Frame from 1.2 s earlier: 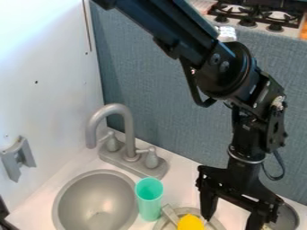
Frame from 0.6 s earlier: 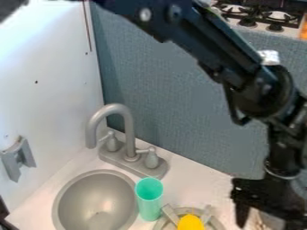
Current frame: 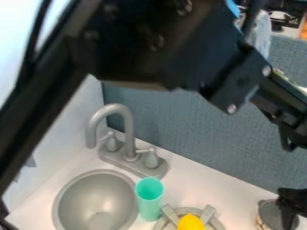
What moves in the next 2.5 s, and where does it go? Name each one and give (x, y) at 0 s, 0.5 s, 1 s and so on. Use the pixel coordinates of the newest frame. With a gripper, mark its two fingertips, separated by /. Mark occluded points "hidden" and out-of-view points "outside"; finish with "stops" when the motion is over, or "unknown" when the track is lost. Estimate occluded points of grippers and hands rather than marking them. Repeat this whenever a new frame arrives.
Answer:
small tin can with grey lid: (277, 221) (277, 221) (277, 221) (253, 209) (236, 200) (225, 194)
black robot gripper: (286, 228)/(305, 228) (298, 228)/(305, 228) (300, 228)/(305, 228) (273, 228)/(301, 228) (240, 221)/(274, 224) (210, 209)/(243, 216)

